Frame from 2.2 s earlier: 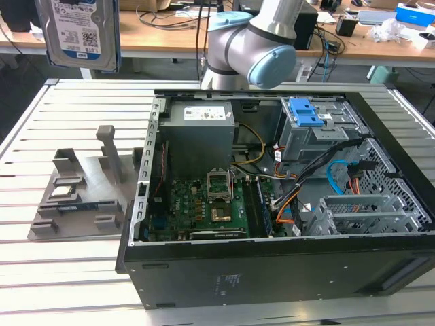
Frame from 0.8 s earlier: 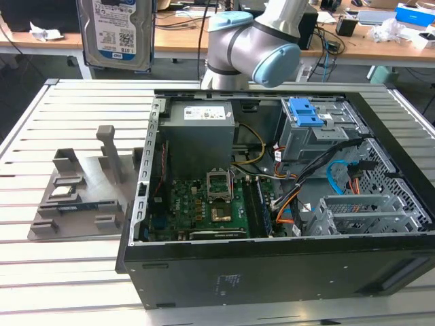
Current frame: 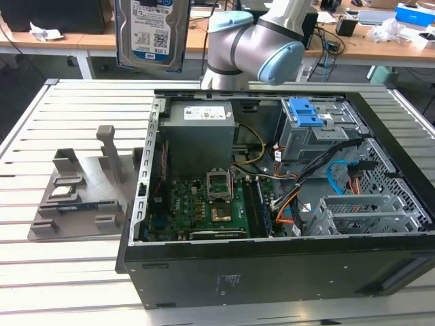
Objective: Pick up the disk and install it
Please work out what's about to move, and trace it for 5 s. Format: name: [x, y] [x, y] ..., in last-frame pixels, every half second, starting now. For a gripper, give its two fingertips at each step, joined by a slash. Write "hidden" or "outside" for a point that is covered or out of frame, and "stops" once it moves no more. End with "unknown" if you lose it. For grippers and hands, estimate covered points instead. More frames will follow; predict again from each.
hard disk in blue caddy: [152, 19] [164, 19] [176, 19] [188, 20] [201, 20] [214, 21] [226, 21] [242, 21] [257, 22] [271, 22] [287, 23]
black two-finger gripper: [149, 5]/[150, 0] [162, 5]/[163, 0] [174, 6]/[175, 0] [187, 6]/[187, 1] [201, 6]/[201, 1] [214, 7]/[214, 2] [227, 7]/[226, 2] [244, 8]/[242, 2] [260, 8]/[258, 3] [275, 9]/[271, 4] [291, 10]/[288, 5]

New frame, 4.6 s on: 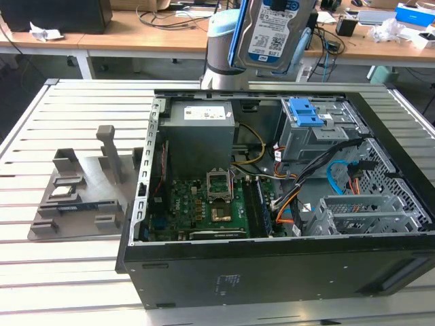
hard disk in blue caddy: [273, 22] [290, 23] [301, 23] [310, 26] [316, 32] [320, 35] [322, 38] [324, 41] [326, 43] [327, 45] [328, 48]
black two-finger gripper: [277, 10]/[274, 4] [295, 10]/[291, 5] [307, 11]/[302, 5] [315, 13]/[310, 8] [321, 20]/[316, 14] [324, 23]/[319, 17] [327, 26]/[322, 20] [330, 29]/[324, 23] [331, 31]/[325, 25] [333, 34]/[327, 28] [334, 36]/[328, 30]

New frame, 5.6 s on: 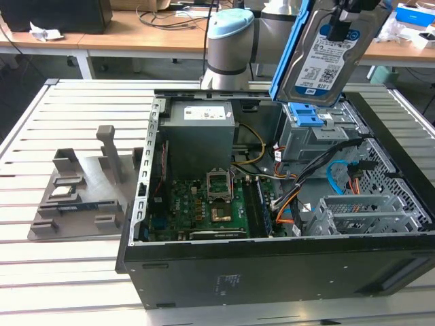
hard disk in blue caddy: [330, 51] [332, 58] [337, 66] [342, 73] [346, 79] [350, 85] [353, 91] [358, 96] [363, 105] [366, 111] [368, 115]
black two-finger gripper: [336, 39]/[330, 33] [338, 47]/[332, 41] [343, 55]/[337, 48] [348, 62]/[341, 56] [353, 69]/[346, 62] [357, 76]/[349, 68] [361, 82]/[353, 75] [365, 88]/[358, 81] [371, 97]/[363, 89] [374, 104]/[366, 95] [376, 109]/[368, 100]

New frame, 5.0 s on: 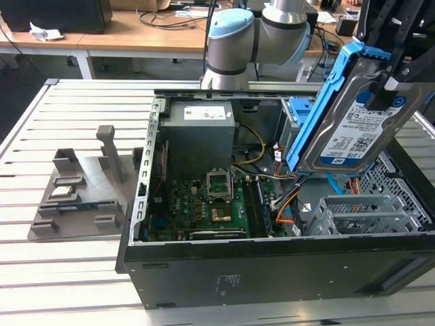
hard disk in blue caddy: [368, 115] [372, 122] [376, 128] [380, 134] [385, 141] [391, 146] [400, 151] [406, 153] [410, 156] [415, 159] [417, 160]
black two-finger gripper: [376, 109]/[368, 100] [380, 116]/[372, 107] [384, 123]/[376, 113] [388, 130]/[380, 121] [394, 138]/[385, 128] [401, 144]/[391, 134] [409, 149]/[400, 139] [416, 152]/[406, 142] [421, 155]/[411, 145] [427, 158]/[417, 148] [429, 159]/[419, 149]

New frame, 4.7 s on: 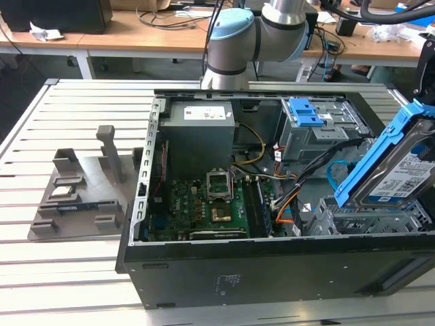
hard disk in blue caddy: [417, 160] [417, 160] [417, 160] [416, 160] [412, 160] [408, 161] [403, 163] [398, 170] [392, 176] [386, 183] [382, 188]
black two-finger gripper: [429, 159]/[419, 149] [429, 159]/[419, 149] [429, 159]/[419, 149] [427, 159]/[417, 149] [424, 160]/[414, 150] [420, 160]/[410, 150] [416, 162]/[406, 152] [410, 168]/[401, 158] [405, 175]/[397, 165] [400, 181]/[392, 171] [396, 186]/[388, 176]

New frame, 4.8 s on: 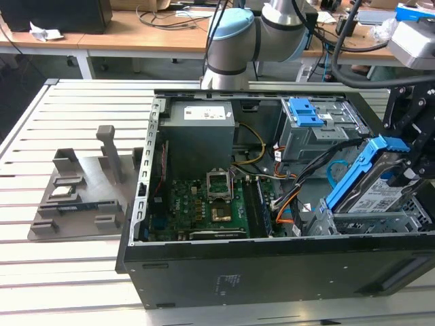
hard disk in blue caddy: [383, 187] [380, 190] [369, 202] [354, 218] [347, 225] [345, 228] stops
black two-finger gripper: [397, 185]/[389, 175] [394, 188]/[386, 178] [393, 190]/[381, 174] [394, 190]/[375, 168] [391, 188]/[377, 172] [389, 184]/[377, 172] [386, 180]/[378, 170] [383, 175]/[378, 169] [380, 171]/[377, 166] [375, 167]/[371, 162] [371, 165]/[368, 160]

